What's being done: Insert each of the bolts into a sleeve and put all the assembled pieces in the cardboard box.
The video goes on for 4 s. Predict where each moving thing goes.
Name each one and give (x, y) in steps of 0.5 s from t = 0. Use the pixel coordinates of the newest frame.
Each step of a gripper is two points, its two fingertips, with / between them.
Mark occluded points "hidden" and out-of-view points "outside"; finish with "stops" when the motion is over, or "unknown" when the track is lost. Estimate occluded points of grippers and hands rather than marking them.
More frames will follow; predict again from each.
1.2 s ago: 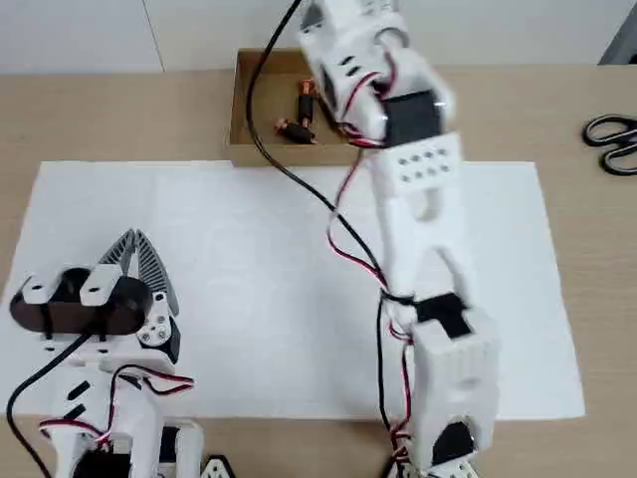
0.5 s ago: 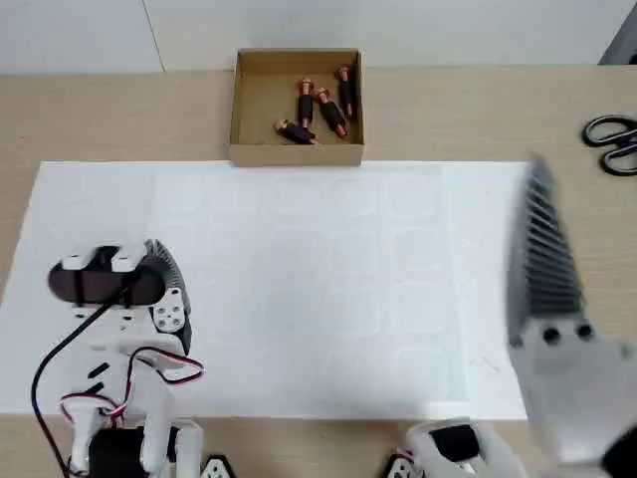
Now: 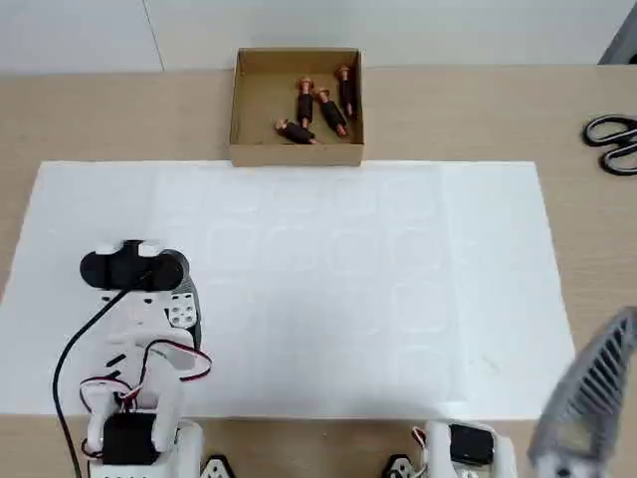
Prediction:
left gripper: (162, 252)/(169, 252) (166, 254)/(172, 254) (169, 257)/(176, 257) (172, 259)/(179, 259) (175, 265)/(182, 265) stops
right gripper: (627, 310)/(634, 309) (565, 296)/(572, 294) (502, 282)/(509, 280) (440, 268)/(447, 266) stops

